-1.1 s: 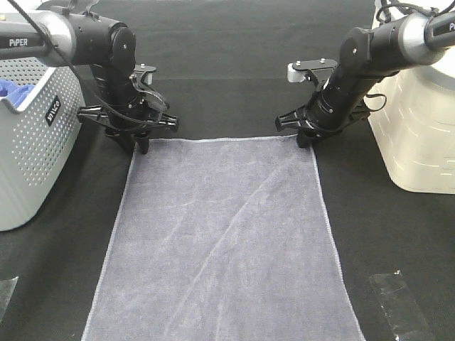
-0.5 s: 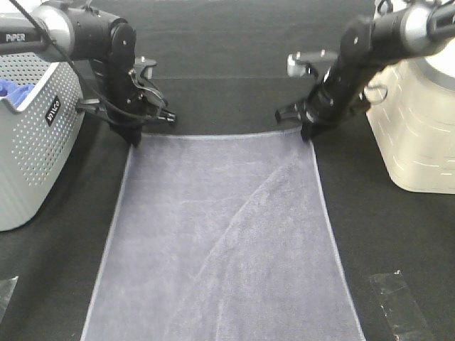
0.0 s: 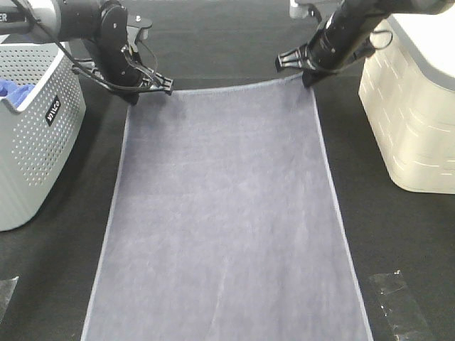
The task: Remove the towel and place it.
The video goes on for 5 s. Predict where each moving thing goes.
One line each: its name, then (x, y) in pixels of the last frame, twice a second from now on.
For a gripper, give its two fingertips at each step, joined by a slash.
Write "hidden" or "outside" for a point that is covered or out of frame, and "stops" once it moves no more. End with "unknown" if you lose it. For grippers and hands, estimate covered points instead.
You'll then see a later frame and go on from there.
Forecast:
grey towel: (226, 224) (221, 209) (222, 213) (225, 206) (225, 214) (224, 220) stops
left gripper: (134, 104)/(131, 102) (136, 57)/(134, 53) (153, 53)/(151, 48) (153, 43)/(150, 39) (156, 64)/(153, 57) (160, 76)/(158, 57) (153, 102)/(149, 80) (149, 84)/(146, 64) (145, 38)/(143, 18) outside outside
right gripper: (306, 87)/(309, 85) (302, 60)/(304, 57) (294, 46)/(296, 42) (302, 47)/(304, 43) (297, 63)/(298, 55) (290, 77)/(289, 55) (289, 96)/(288, 73) (291, 91)/(288, 69) (297, 44)/(295, 21) outside outside

